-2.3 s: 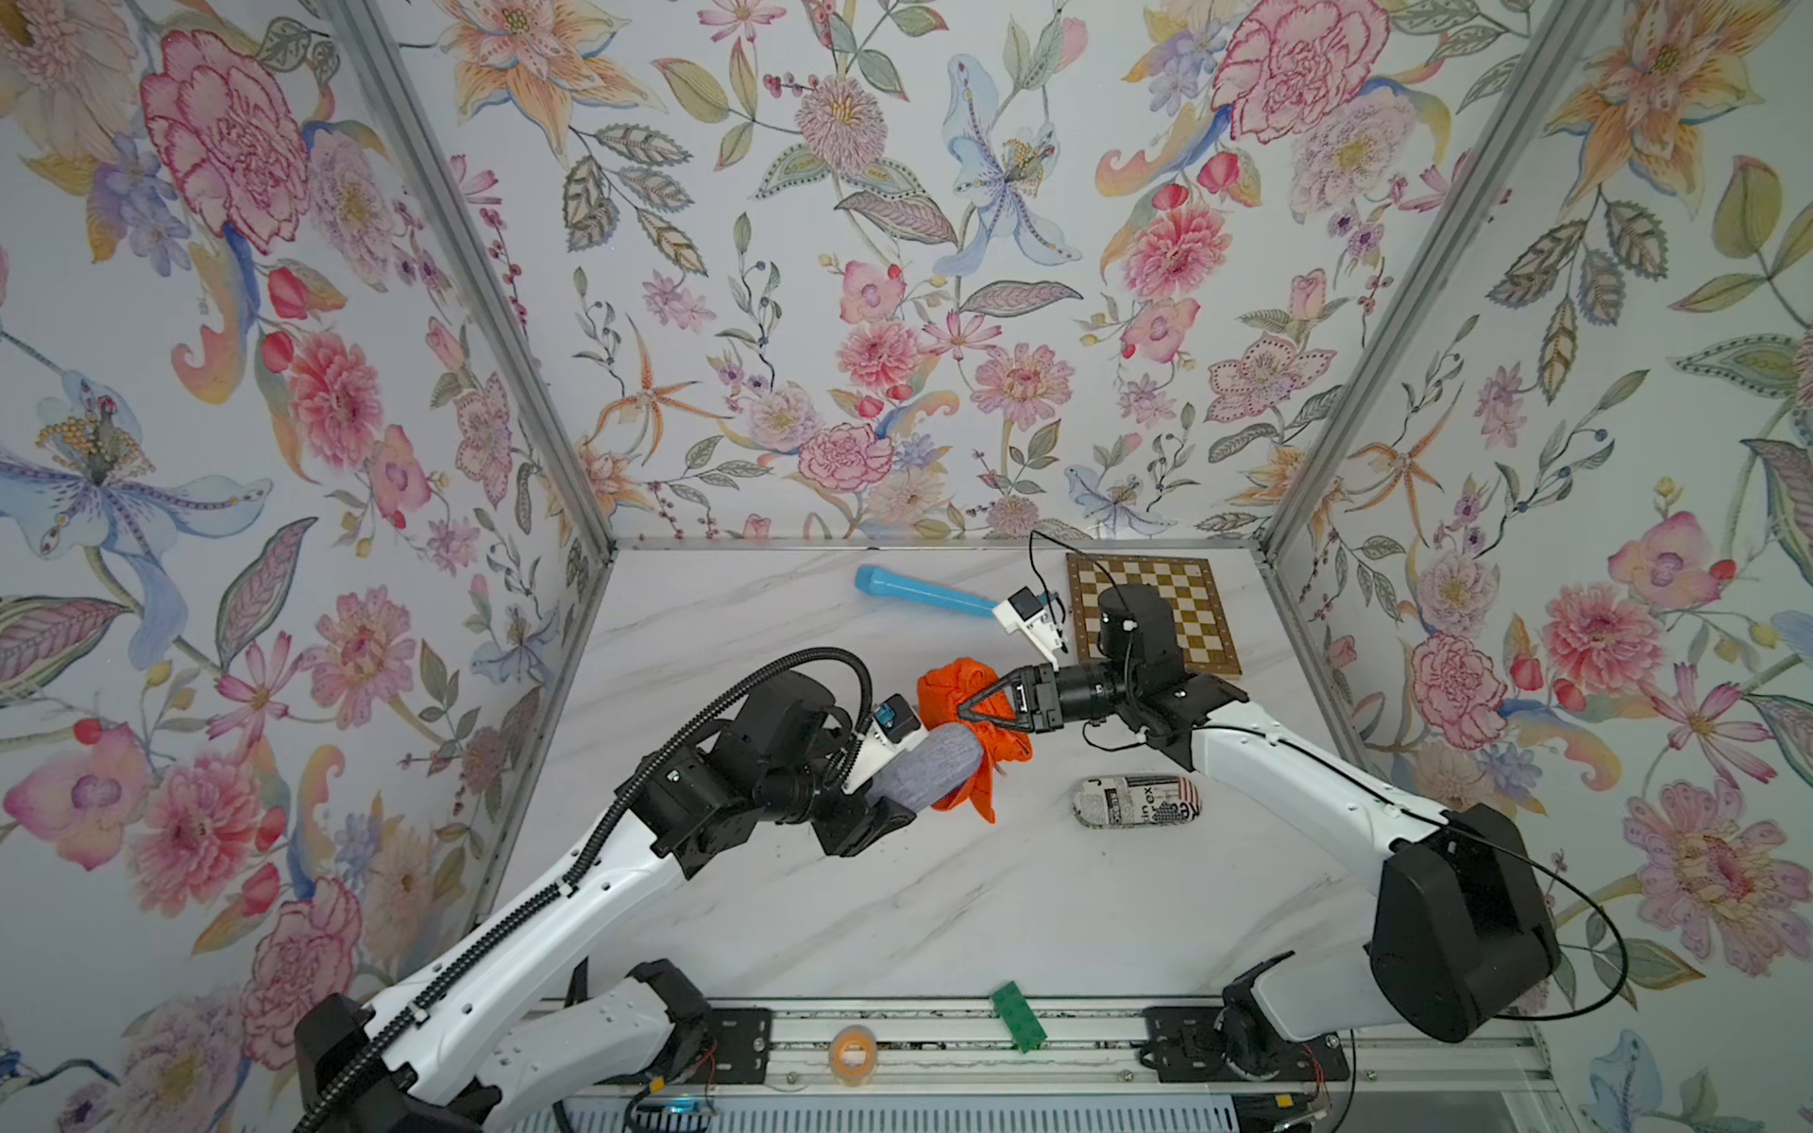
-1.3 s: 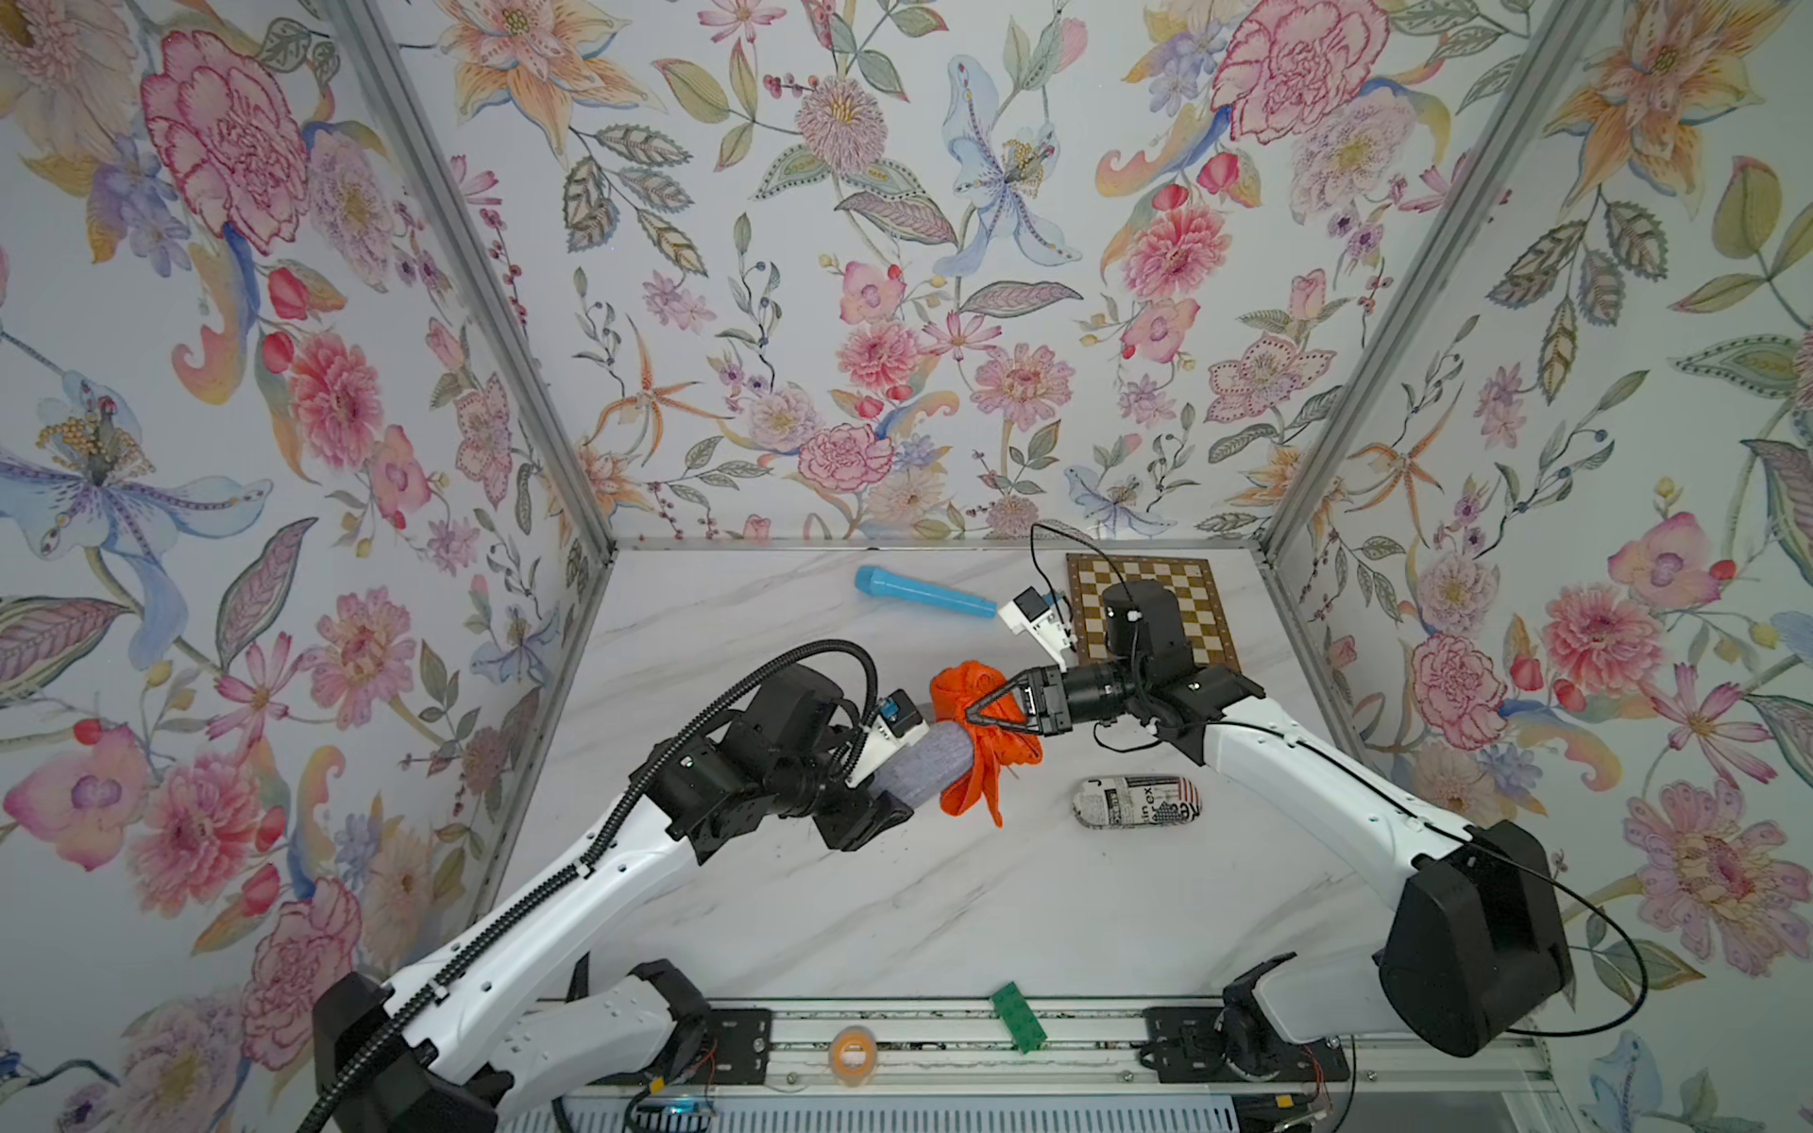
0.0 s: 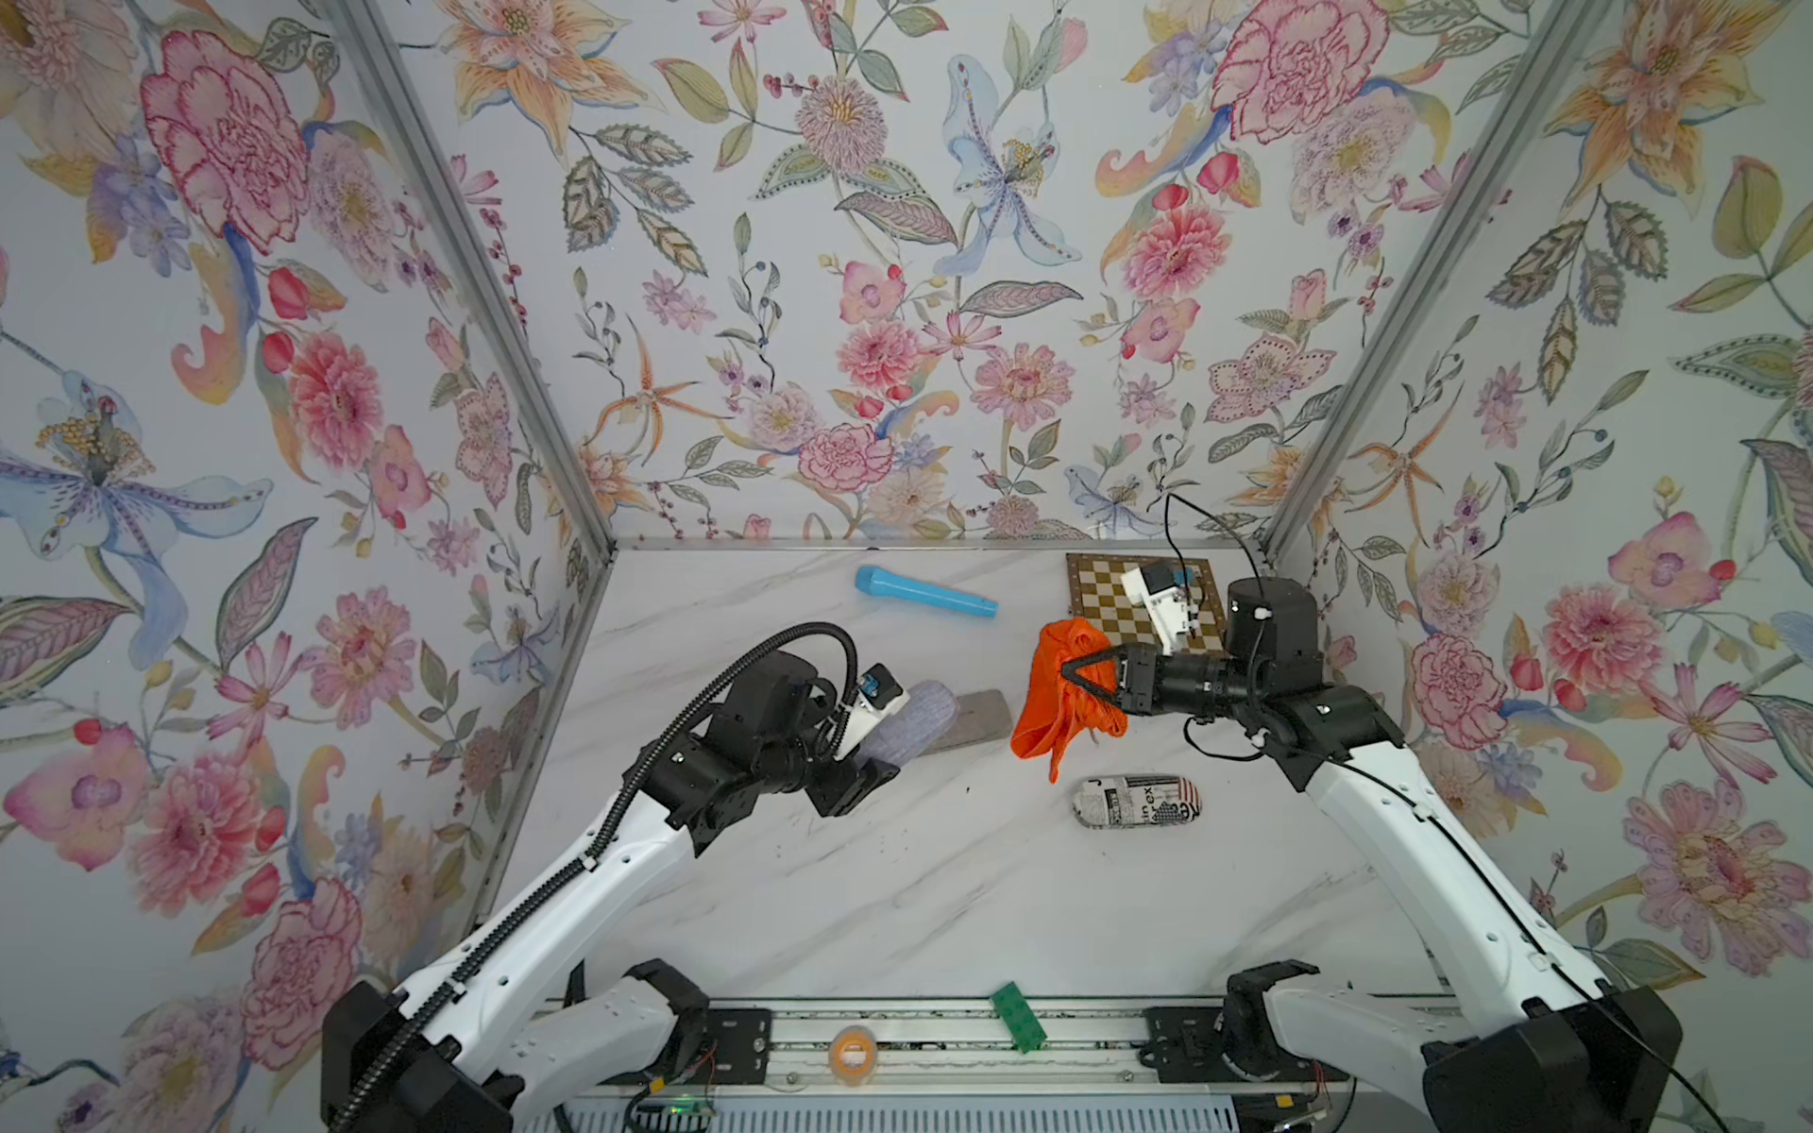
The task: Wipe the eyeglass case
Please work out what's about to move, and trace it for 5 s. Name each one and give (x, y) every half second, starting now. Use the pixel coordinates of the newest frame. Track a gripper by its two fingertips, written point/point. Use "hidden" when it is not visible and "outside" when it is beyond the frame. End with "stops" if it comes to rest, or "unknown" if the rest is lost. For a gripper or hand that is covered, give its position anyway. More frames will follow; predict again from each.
orange cloth: (1068, 694) (1096, 663) (1096, 649) (1094, 641) (1090, 636) (1089, 633) (1103, 640) (1150, 651) (1190, 681) (1178, 680) (1154, 663)
purple eyeglass case: (901, 731) (941, 785) (948, 806) (958, 811) stops
robot's left gripper: (868, 730)/(895, 772) (910, 767)/(924, 814) (926, 783)/(935, 828) (939, 793)/(945, 838) (949, 790)/(955, 835) (956, 768)/(966, 839) (931, 679)/(973, 747) (841, 627)/(914, 661) (840, 650)/(908, 680) (882, 683)/(926, 736) (915, 675)/(941, 729)
robot's right gripper: (1062, 668)/(1064, 668) (1092, 637)/(1094, 637) (1092, 617)/(1094, 618) (1084, 615)/(1086, 615) (1084, 610)/(1086, 610) (1083, 606)/(1085, 606) (1092, 612)/(1094, 612) (1135, 615)/(1138, 615) (1189, 644)/(1193, 644) (1151, 642)/(1154, 643) (1123, 619)/(1126, 619)

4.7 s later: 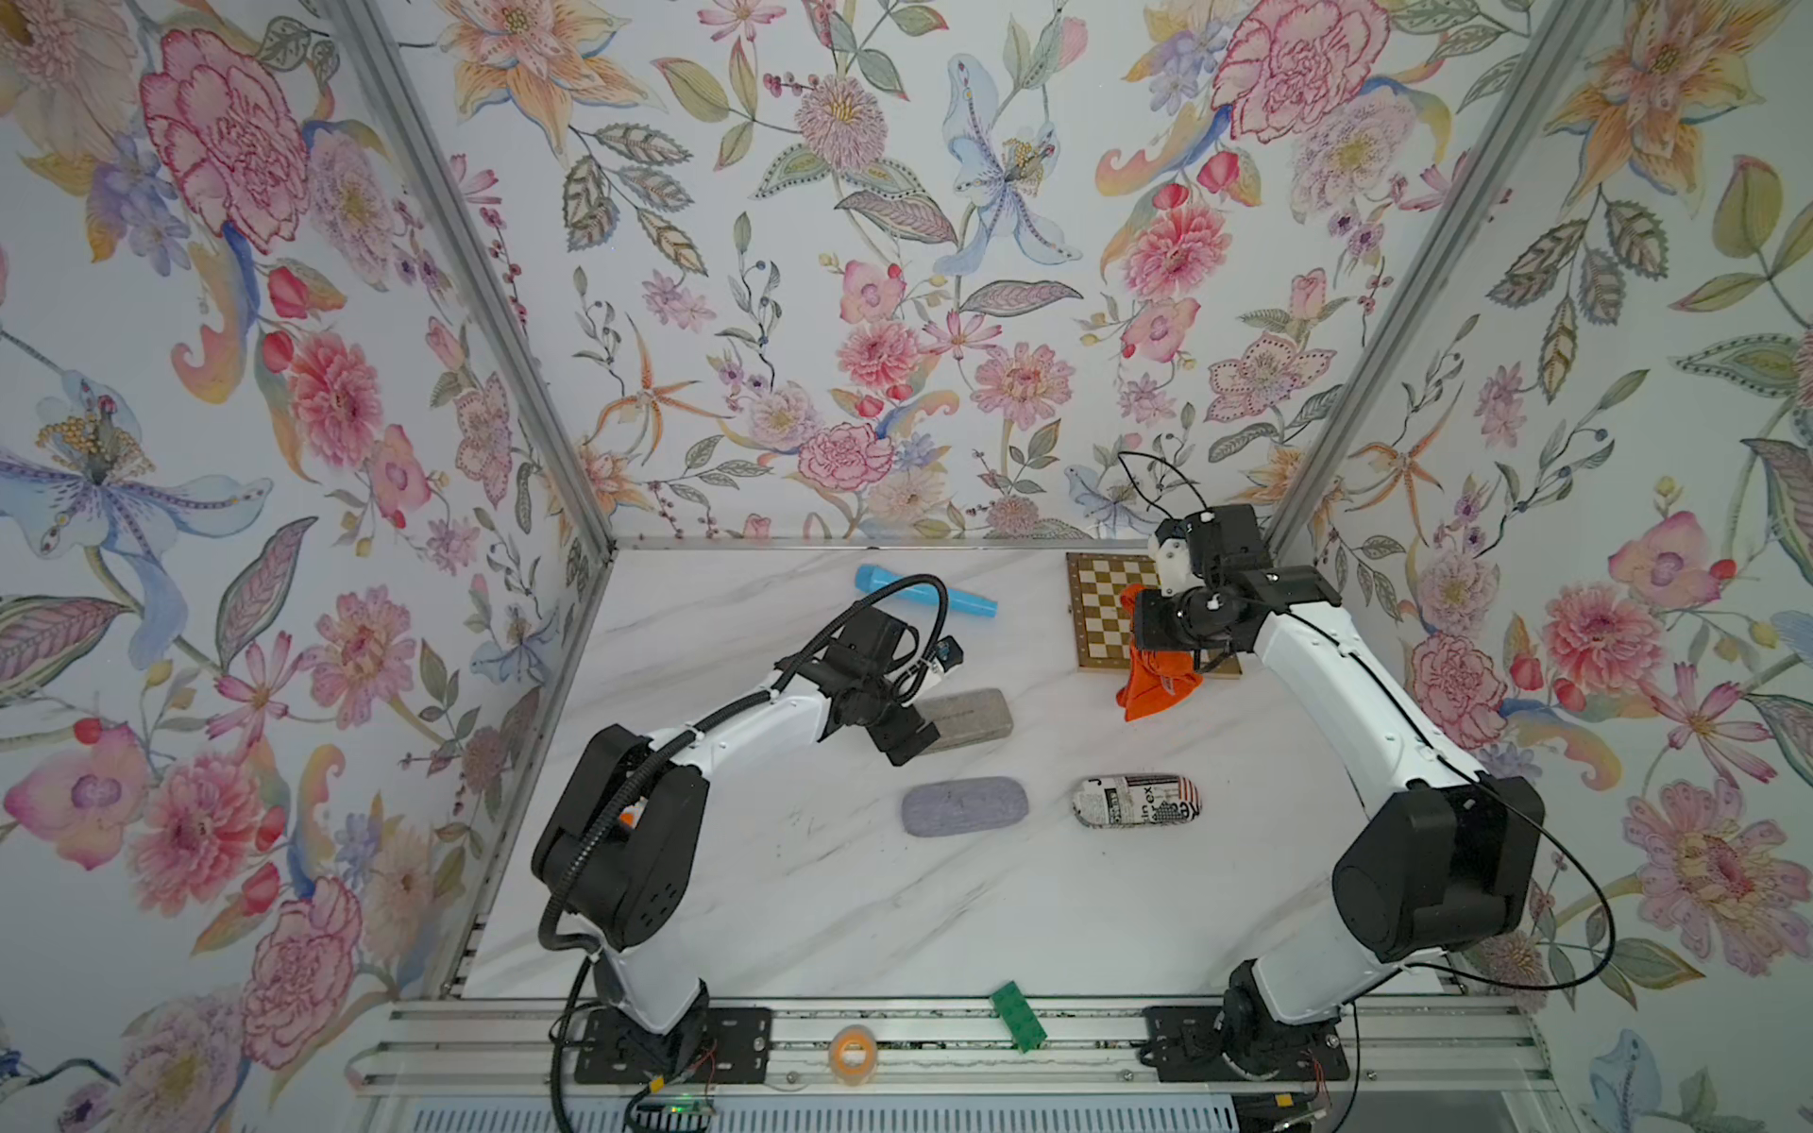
orange cloth: (1159, 666) (1150, 661) (1142, 657) (1138, 655) (1134, 653) (1130, 651) (1065, 649) (1035, 634) (1018, 630) (998, 634) (1003, 605)
grey rectangular eyeglass case: (955, 722) (955, 722) (955, 722) (955, 719) (955, 717) (955, 714) (982, 680) (984, 670) (977, 659) stops
robot's left gripper: (897, 684)/(931, 739) (926, 672)/(951, 724) (928, 689)/(950, 740) (922, 700)/(944, 749) (921, 710)/(938, 749) (915, 709)/(935, 747) (977, 660)/(999, 707) (958, 656)/(987, 700) (944, 633)/(978, 674) stops
robot's right gripper: (1136, 624)/(1138, 624) (1121, 621)/(1124, 621) (1120, 620)/(1123, 620) (1119, 620)/(1122, 620) (1118, 621)/(1121, 621) (1116, 620)/(1119, 620) (1024, 627)/(1026, 628) (1000, 624)/(1001, 625) (977, 631)/(978, 632) (954, 633)/(954, 633) (962, 614)/(963, 615)

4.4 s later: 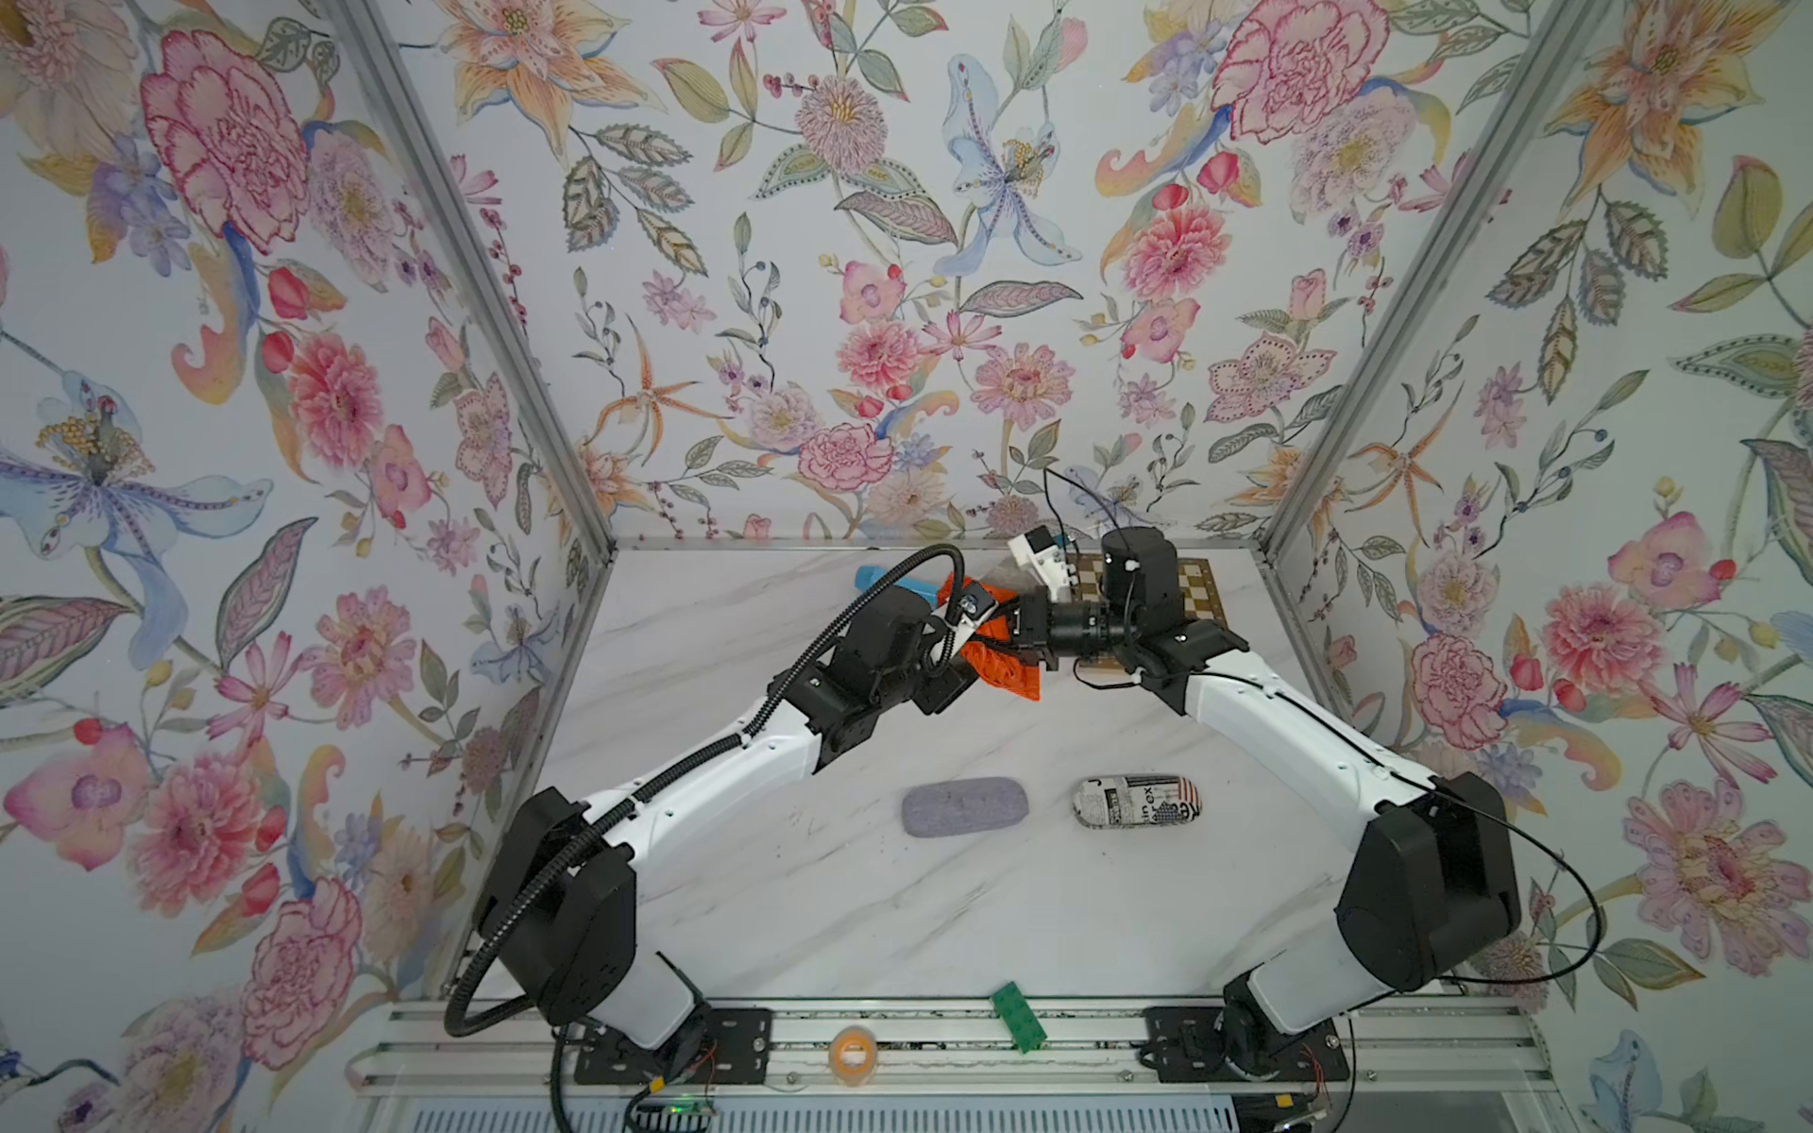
orange cloth: (997, 640) (1002, 611) (1007, 581) (1008, 564) (991, 595) (975, 626) (1031, 618) (1016, 615) (989, 607) (989, 583) (1008, 561)
grey rectangular eyeglass case: (969, 654) (979, 653) (989, 652) (996, 653) (987, 659) (979, 664) (966, 652) (960, 636) (954, 619) (949, 603) (952, 602)
robot's left gripper: (942, 620)/(978, 661) (937, 625)/(973, 665) (939, 642)/(972, 686) (951, 620)/(964, 670) (951, 636)/(956, 686) (937, 636)/(944, 685) (925, 634)/(934, 682) (898, 606)/(939, 637) (945, 624)/(980, 644) (942, 607)/(972, 618) (942, 620)/(971, 633)
robot's right gripper: (962, 630)/(963, 631) (975, 605)/(976, 606) (1032, 572)/(1033, 573) (963, 574)/(964, 575) (965, 615)/(967, 616) (973, 618)/(974, 618) (994, 607)/(996, 608) (1041, 598)/(1042, 598) (1000, 566)/(1001, 565) (985, 579)/(987, 579) (940, 592)/(941, 591)

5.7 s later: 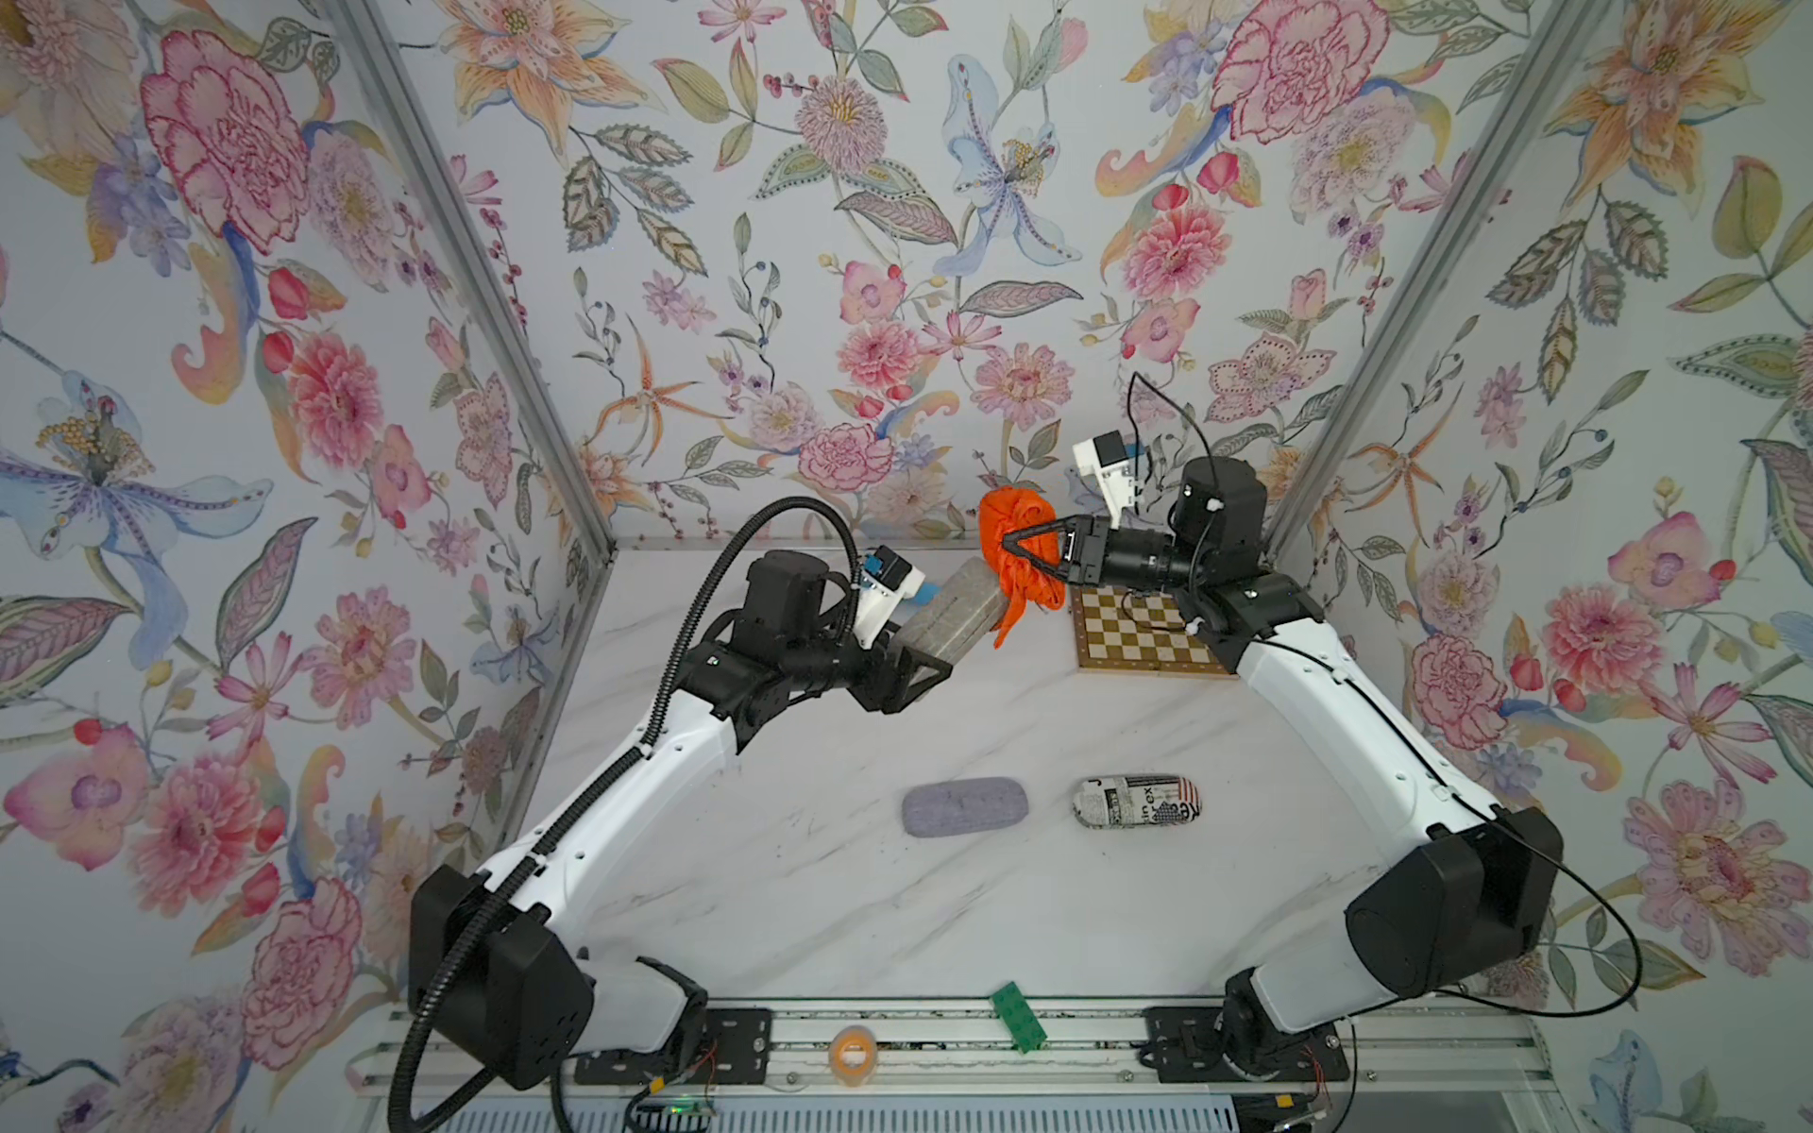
orange cloth: (1020, 552) (1020, 552) (1020, 555) (1023, 555) (966, 603) (997, 547) (994, 530) (973, 568) (952, 606) (971, 564) (994, 524)
grey rectangular eyeglass case: (949, 620) (989, 651) (955, 618) (938, 595) (943, 527) (941, 552) (921, 530) (925, 527) (929, 524) (937, 559) (942, 593)
robot's left gripper: (915, 640)/(949, 670) (947, 656)/(979, 695) (919, 630)/(956, 666) (905, 616)/(941, 645) (931, 564)/(951, 575) (938, 589)/(947, 590) (944, 577)/(941, 569) (938, 582)/(943, 571) (933, 568)/(941, 556) (931, 557)/(942, 540) (942, 618)/(951, 603)
robot's right gripper: (1006, 544)/(1007, 544) (1005, 552)/(1005, 553) (1008, 548)/(1007, 549) (1017, 546)/(1016, 547) (967, 579)/(967, 579) (986, 530)/(985, 529) (979, 518)/(980, 518) (942, 609)/(943, 608) (942, 591)/(942, 590) (934, 604)/(934, 603) (979, 494)/(979, 493)

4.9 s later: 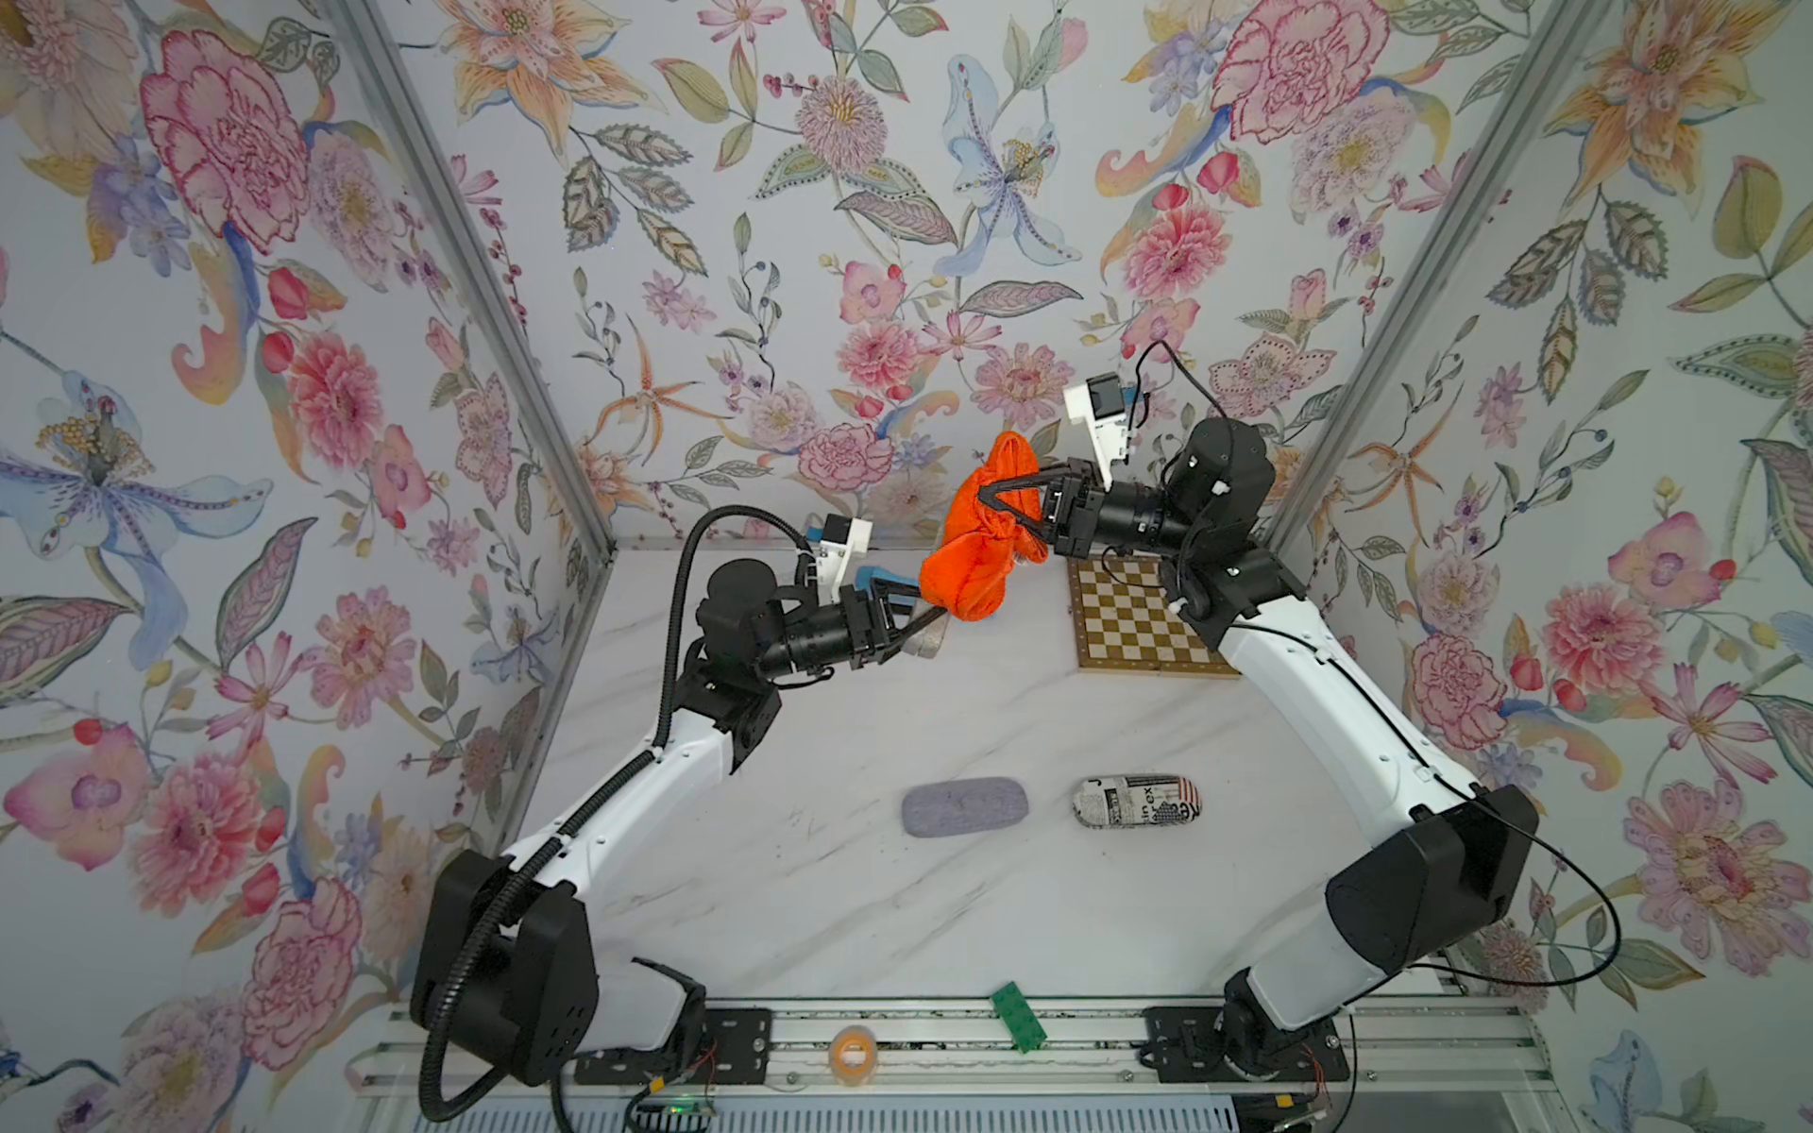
orange cloth: (986, 530) (1025, 501) (1057, 575) (1054, 600) (1075, 618) (1093, 636) (1103, 640) (1101, 609) (1096, 577) (1087, 580) (1080, 586)
grey rectangular eyeglass case: (943, 586) (935, 617) (873, 668) (889, 705) (904, 716) (935, 720) (963, 714) stops
robot's left gripper: (942, 617)/(952, 602) (926, 657)/(945, 645) (851, 699)/(896, 693) (864, 723)/(909, 717) (866, 730)/(919, 721) (935, 751)/(988, 736) (980, 731)/(1036, 721) (901, 639)/(946, 685) (923, 655)/(937, 709) (922, 682)/(933, 733) (922, 688)/(932, 739)
robot's right gripper: (982, 498)/(982, 496) (1035, 473)/(1036, 472) (1067, 551)/(1068, 550) (1065, 576)/(1066, 576) (1079, 598)/(1081, 598) (1101, 615)/(1103, 615) (1122, 620)/(1123, 620) (1110, 583)/(1111, 584) (1104, 549)/(1106, 550) (1098, 551)/(1099, 552) (1088, 557)/(1090, 557)

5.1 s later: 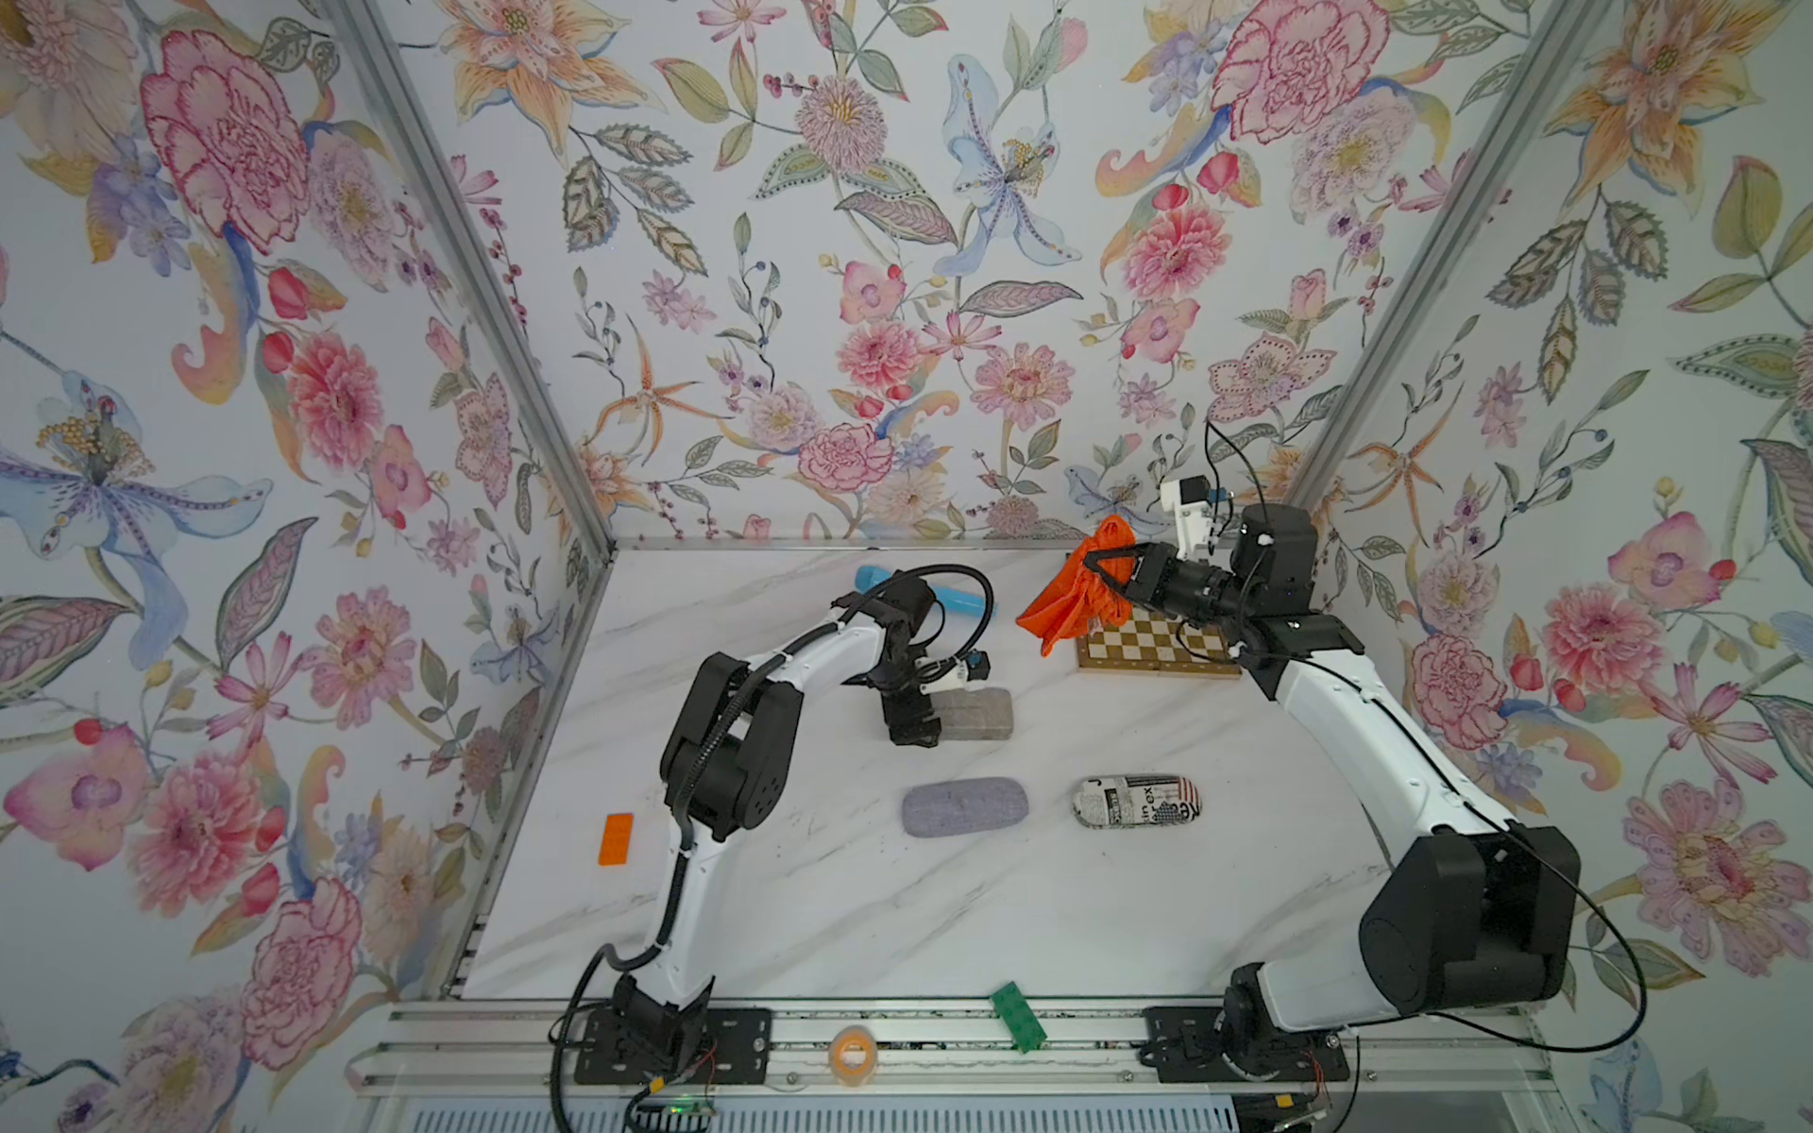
orange cloth: (1079, 586) (1085, 596) (1060, 634) (983, 680) (981, 698) (999, 709) (1002, 721) (1000, 704) (982, 687) stops
grey rectangular eyeglass case: (955, 714) (957, 710) (974, 654) (966, 668) (959, 698) (968, 726) (972, 736) (980, 733) (994, 732) (1000, 745) (1000, 745)
robot's left gripper: (924, 693)/(934, 745) (918, 714)/(928, 754) (941, 651)/(961, 695) (935, 655)/(964, 698) (919, 668)/(951, 713) (937, 709)/(961, 761) (937, 708)/(961, 761) (936, 711)/(960, 763) (948, 719)/(960, 773) stops
robot's right gripper: (1089, 558)/(1090, 559) (1092, 562)/(1094, 562) (1059, 600)/(1061, 600) (958, 640)/(959, 641) (936, 662)/(937, 662) (960, 679)/(962, 680) (946, 699)/(948, 700) (962, 688)/(964, 689) (1058, 586)/(1060, 586) (1012, 681)/(1013, 681) (960, 682)/(962, 682)

